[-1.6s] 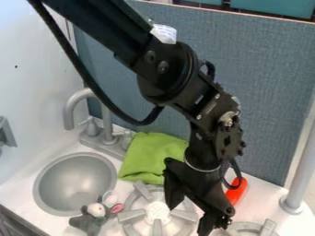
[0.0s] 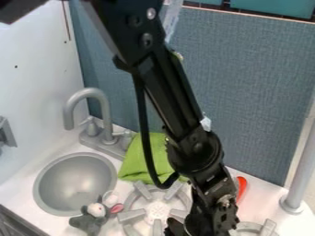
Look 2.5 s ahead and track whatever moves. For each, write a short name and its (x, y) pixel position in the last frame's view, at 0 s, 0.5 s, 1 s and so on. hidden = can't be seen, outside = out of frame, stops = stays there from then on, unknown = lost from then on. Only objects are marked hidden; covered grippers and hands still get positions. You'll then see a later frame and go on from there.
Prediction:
small red cup: hidden hidden (195, 233) (232, 226) (249, 228) (253, 232)

